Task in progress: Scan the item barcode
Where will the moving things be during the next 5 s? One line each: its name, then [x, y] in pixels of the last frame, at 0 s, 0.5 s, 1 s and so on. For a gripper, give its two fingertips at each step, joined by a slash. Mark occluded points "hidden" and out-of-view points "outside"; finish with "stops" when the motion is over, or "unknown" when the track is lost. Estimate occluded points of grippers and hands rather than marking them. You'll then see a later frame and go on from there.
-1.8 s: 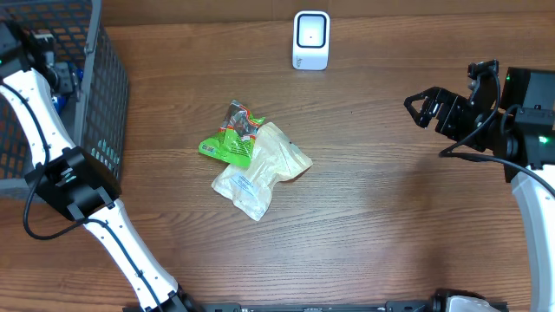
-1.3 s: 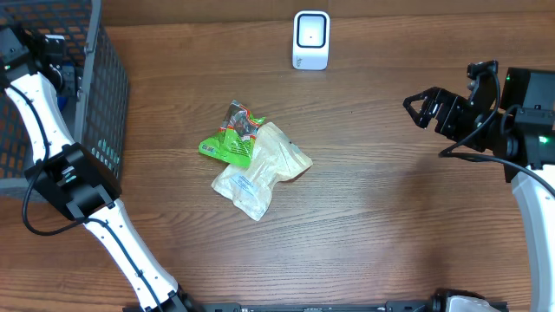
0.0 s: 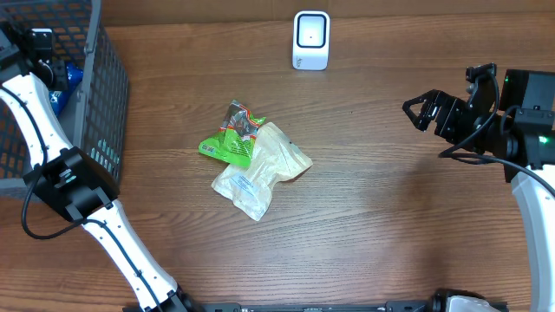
small teal packet: [93, 164] [93, 164] [93, 164] [93, 164] [93, 164] [93, 164] [93, 164] [92, 164] [89, 161] [82, 150] [40, 87]
robot's left gripper: [44, 78]/[65, 77] [41, 78]/[70, 76] [56, 93]/[80, 88] [53, 106]/[78, 91] [13, 105]/[56, 78] outside/[37, 115] outside/[39, 115] [65, 173]/[98, 146] [80, 182]/[110, 159] [80, 161]/[86, 156] [31, 101]/[44, 94]

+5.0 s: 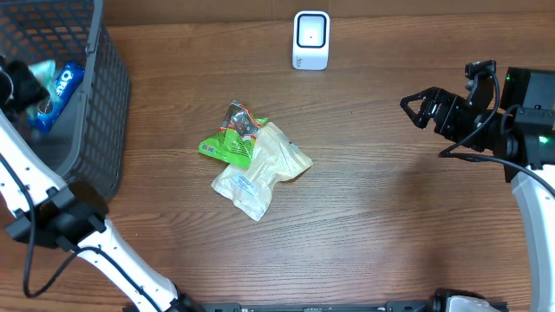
small teal packet: [40, 87] [132, 31] [249, 126] [254, 129] stops
robot's left gripper: [31, 101]/[44, 94] [125, 51]/[139, 49] [232, 133]/[245, 133] [226, 150]/[251, 150] [162, 54]/[197, 52] outside/[22, 37] [31, 85]/[69, 75] [40, 95]/[76, 87] [45, 101]/[81, 94] [55, 98]/[86, 85] [13, 46]/[64, 31]
robot's right gripper: [401, 104]/[432, 115] [401, 104]/[432, 115] [400, 105]/[431, 118] [400, 108]/[431, 121] [400, 109]/[431, 121] [399, 110]/[431, 122] stops

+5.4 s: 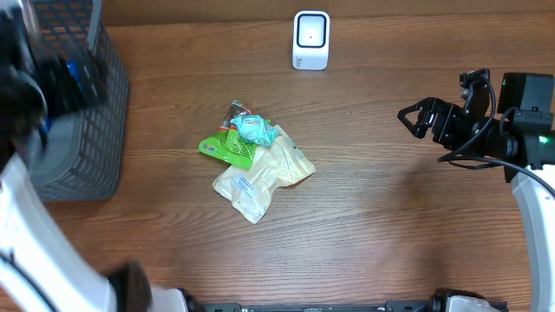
blue Oreo pack: [56, 98] [56, 98] [56, 98] [56, 98] [53, 98] [53, 98] [61, 95] [67, 94] [83, 94] [80, 91] [63, 51]
robot's left gripper: [46, 103]/[107, 85] outside/[26, 142] outside outside/[1, 98] [5, 100]/[48, 82] [15, 71]/[59, 63] [32, 84]/[73, 76] [61, 100]/[97, 91] [90, 97]/[90, 97] [82, 91]/[82, 91] [34, 20]/[35, 20]

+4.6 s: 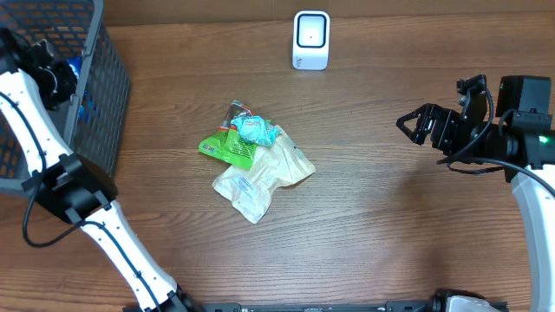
blue Oreo pack: [79, 90] [59, 42] [182, 97] [240, 141] [236, 168] [220, 166] stops
robot's left gripper: [78, 88]/[79, 88] [50, 25]/[50, 25] [212, 87]/[212, 87] [252, 150]/[252, 150] [235, 160]/[247, 161] [224, 102]/[251, 104] [139, 77]/[205, 81] [138, 69]/[203, 72] [144, 67]/[207, 71] stops
robot's right gripper: [397, 124]/[429, 135] [399, 110]/[431, 119] [399, 106]/[430, 113] [399, 106]/[430, 113] [399, 106]/[430, 113] [404, 103]/[439, 108] [445, 111]/[498, 113] [480, 142]/[550, 143] [474, 178]/[541, 181] [473, 156]/[541, 157] [473, 156]/[541, 157]

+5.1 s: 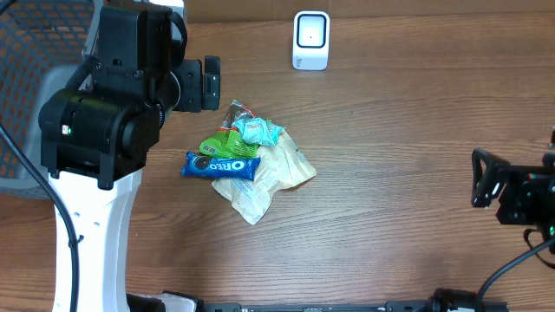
small teal packet: [258, 131] [258, 131] [258, 131] [258, 131] [258, 131] [258, 131] [256, 131] [258, 136] [271, 148] [283, 151] [293, 148]
cream plastic pouch: [264, 176] [264, 176] [264, 176] [264, 176] [264, 176] [264, 176] [264, 177] [264, 182] [264, 190] [263, 198] [261, 205]
robot's left gripper: [144, 67]/[207, 71] [144, 65]/[207, 68] [160, 57]/[221, 61] [160, 75]/[210, 68] [124, 82]/[173, 63] [128, 89]/[177, 70] [130, 90]/[177, 71] [129, 90]/[178, 72] [130, 92]/[181, 72] stops
robot's right gripper: [475, 150]/[543, 151] [469, 130]/[537, 123] [424, 99]/[470, 97] [358, 76]/[391, 80] [276, 106]/[306, 100] [251, 134]/[275, 125] [252, 136]/[272, 128] [259, 147]/[267, 145] [272, 150]/[272, 150] [311, 129]/[311, 129] [298, 125]/[320, 127]

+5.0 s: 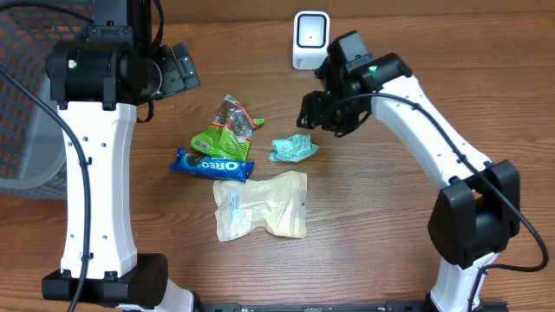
small teal packet: [293, 148] [293, 148] [294, 154] [300, 156] [311, 152] [322, 149] [322, 149] [322, 150] [313, 156] [339, 151] [326, 150]
robot's left gripper: [134, 94]/[185, 74] [134, 93]/[185, 73] [134, 93]/[185, 73] [137, 91]/[187, 71] [140, 89]/[190, 69] [140, 87]/[190, 67] [140, 81]/[190, 61] [140, 79]/[190, 58] [140, 79]/[190, 59] [140, 79]/[190, 59] [147, 88]/[195, 69]
robot's right gripper: [298, 125]/[320, 127] [290, 137]/[318, 146] [299, 147]/[308, 150] [330, 145]/[336, 144] [314, 141]/[333, 129] [300, 119]/[340, 116] [314, 127]/[344, 144] [305, 157]/[336, 171] [308, 159]/[316, 162] [340, 153]/[347, 152] [311, 161]/[337, 146]

